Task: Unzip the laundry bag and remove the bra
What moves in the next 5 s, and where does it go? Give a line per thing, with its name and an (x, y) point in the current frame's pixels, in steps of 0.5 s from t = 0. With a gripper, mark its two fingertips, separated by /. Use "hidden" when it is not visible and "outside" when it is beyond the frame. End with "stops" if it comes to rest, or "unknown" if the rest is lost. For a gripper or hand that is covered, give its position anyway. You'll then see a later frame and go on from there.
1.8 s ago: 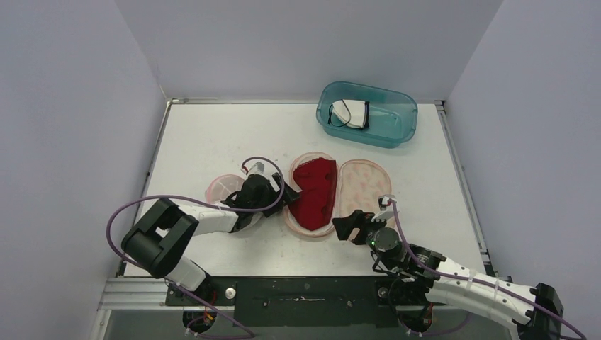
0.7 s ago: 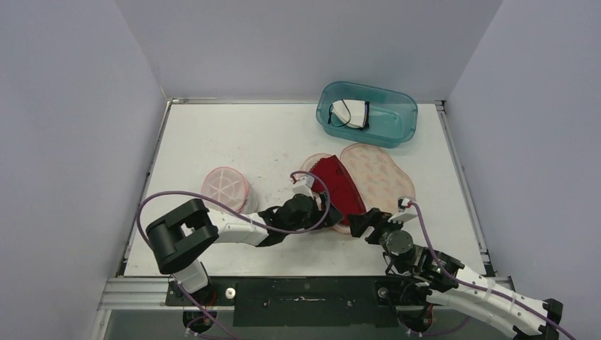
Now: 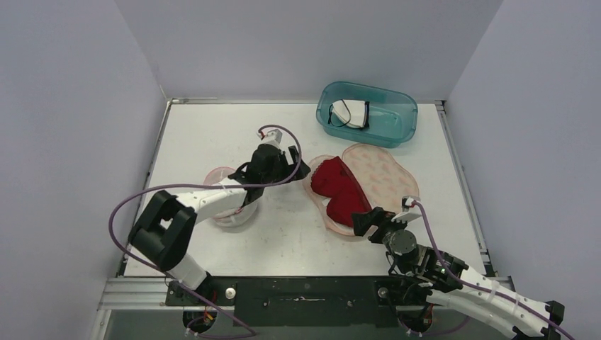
red bra: (342, 192) (342, 192) (341, 193) (333, 199) (327, 195) (322, 188) stops
peach patterned laundry bag: (361, 191) (362, 191) (361, 192) (346, 192) (342, 189) (342, 186) stops
robot's left gripper: (291, 173)/(309, 169) (294, 169)/(307, 167) (306, 176)/(308, 175) (289, 199)/(290, 198) (292, 199)/(293, 198) (288, 167)/(290, 167) (276, 164)/(293, 161) (301, 187)/(311, 182) (292, 200)/(301, 194) (283, 215)/(292, 210) (280, 213)/(290, 207)
robot's right gripper: (351, 214)/(374, 218) (346, 219)/(367, 221) (348, 215)/(369, 217) (343, 207)/(367, 209) (338, 201)/(363, 203) (343, 198)/(370, 200) (348, 177)/(370, 184) (342, 175)/(363, 181) (390, 139)/(407, 156) (407, 123)/(420, 141) (399, 135)/(403, 142)

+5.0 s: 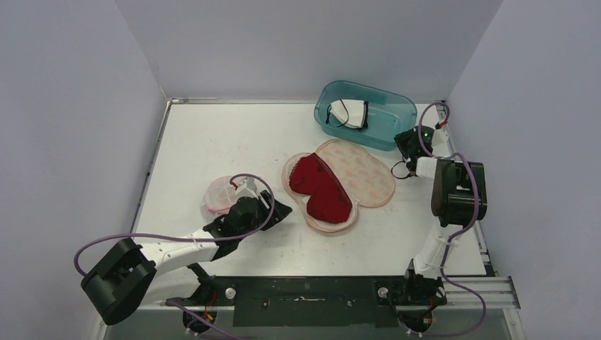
red bra: (321, 189) (313, 207) (305, 224) (303, 228) (303, 228) stops
peach patterned laundry bag: (338, 185) (330, 200) (322, 215) (320, 219) (320, 219) stops
teal plastic bin: (365, 115) (354, 124) (342, 133) stops
white bra with black straps: (347, 114) (335, 124) (322, 135) stops
robot's left gripper: (280, 214)/(290, 208) (287, 221)/(297, 216) (282, 226)/(293, 221) (283, 233)/(293, 229) (292, 231)/(296, 230) (285, 234)/(288, 233) (285, 234)/(287, 233) (284, 234)/(287, 233) (275, 236)/(285, 232) stops
robot's right gripper: (397, 136)/(401, 143) (374, 151)/(382, 164) (375, 160)/(390, 175) (320, 207)/(337, 204) (304, 212)/(320, 208) (297, 216)/(313, 211) (294, 224)/(308, 217) (296, 223)/(302, 221) (299, 217)/(304, 215) (298, 219)/(307, 215) (301, 223)/(304, 222)

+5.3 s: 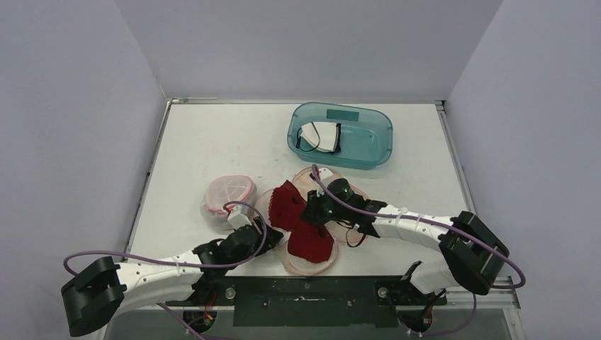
red bra: (301, 223) (312, 210) (330, 168) (347, 129) (362, 115) (353, 123) (344, 130) (342, 140) stops
robot's left gripper: (270, 238)/(281, 233) (269, 238)/(280, 233) (269, 238)/(279, 233) (272, 233)/(283, 228) (274, 231)/(285, 226) (274, 231)/(285, 227) (274, 232)/(285, 228) (274, 232)/(285, 227) (275, 233)/(285, 228) (275, 234)/(286, 229) (283, 215)/(294, 210)
robot's right gripper: (301, 216)/(304, 215) (311, 202)/(313, 200) (329, 147)/(332, 147) (358, 116)/(360, 118) (372, 106)/(374, 109) (368, 117)/(369, 120) (355, 123)/(356, 126) (346, 121)/(349, 136) (337, 119)/(349, 140) (341, 127)/(363, 143) (340, 121)/(364, 131)

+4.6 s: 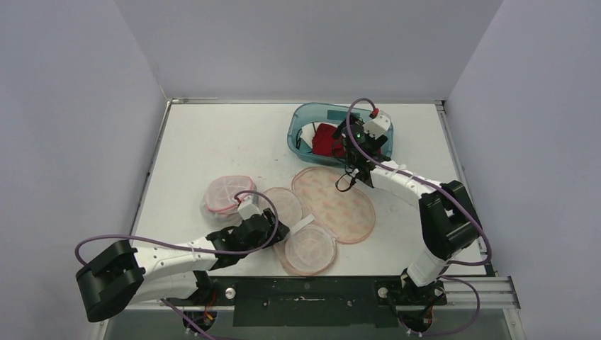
robot's left gripper: (276, 233)/(287, 228) (283, 213)/(295, 208) (278, 217)/(289, 212) (277, 218)/(287, 214) (271, 220)/(282, 216) (271, 230)/(283, 228) (273, 235)/(285, 233) (279, 232)/(291, 231) (291, 228)/(304, 228) (313, 223)/(325, 222) (304, 220)/(316, 218)
robot's right gripper: (341, 129)/(363, 142) (340, 120)/(365, 129) (332, 134)/(342, 136) (322, 140)/(338, 143) (331, 118)/(358, 121) (356, 196)/(382, 203) (358, 209)/(380, 216) (366, 213)/(368, 214) (365, 202)/(367, 203) (357, 196)/(359, 196) (344, 211)/(346, 211)

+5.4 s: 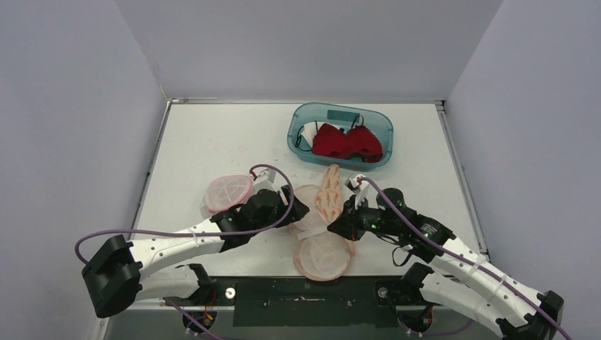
peach patterned laundry bag: (321, 224) (319, 228) (318, 230) (316, 228) (308, 229) (301, 230) (299, 228) (311, 226) (324, 226) stops
robot's left gripper: (293, 213)/(307, 208) (286, 223)/(302, 215) (299, 225)/(306, 221) (298, 218)/(298, 218) (286, 225)/(287, 225) (273, 234)/(274, 234) (274, 234)/(275, 234) (283, 228)/(285, 227) (279, 223)/(293, 221) (294, 212)/(307, 212) (302, 221)/(303, 221)
robot's right gripper: (328, 228)/(329, 226) (315, 239)/(317, 237) (308, 248)/(323, 233) (321, 226)/(344, 218) (328, 223)/(353, 220) (323, 221)/(345, 221) (310, 226)/(321, 226) (326, 222)/(328, 222) (337, 228)/(350, 228) (337, 228)/(356, 229) (336, 228)/(356, 229)

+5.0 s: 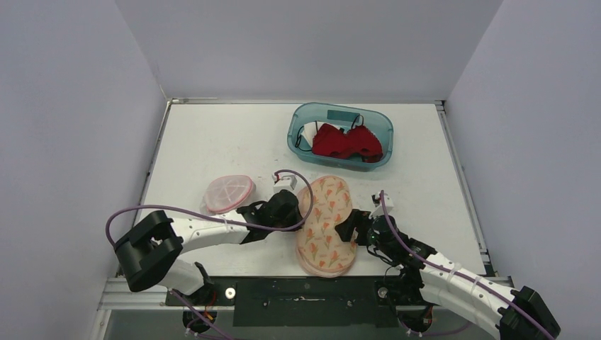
peach patterned laundry bag: (327, 226) (323, 227) (317, 228) (316, 228) (313, 230) (307, 233) stops
robot's left gripper: (302, 221)/(303, 221) (300, 217)/(301, 217) (289, 231)/(290, 231) (282, 215)/(296, 215) (292, 202)/(293, 202) (287, 209)/(288, 208) (288, 205)/(289, 205) (292, 203)/(293, 203) (286, 226)/(287, 226) stops
robot's right gripper: (336, 228)/(356, 229) (334, 226)/(356, 227) (335, 226)/(356, 228) (331, 221)/(350, 218) (304, 258)/(309, 253) (295, 271)/(299, 265) (290, 271)/(305, 252) (320, 214)/(343, 211) (320, 222)/(340, 222) (316, 226)/(336, 227) (311, 226)/(325, 227)

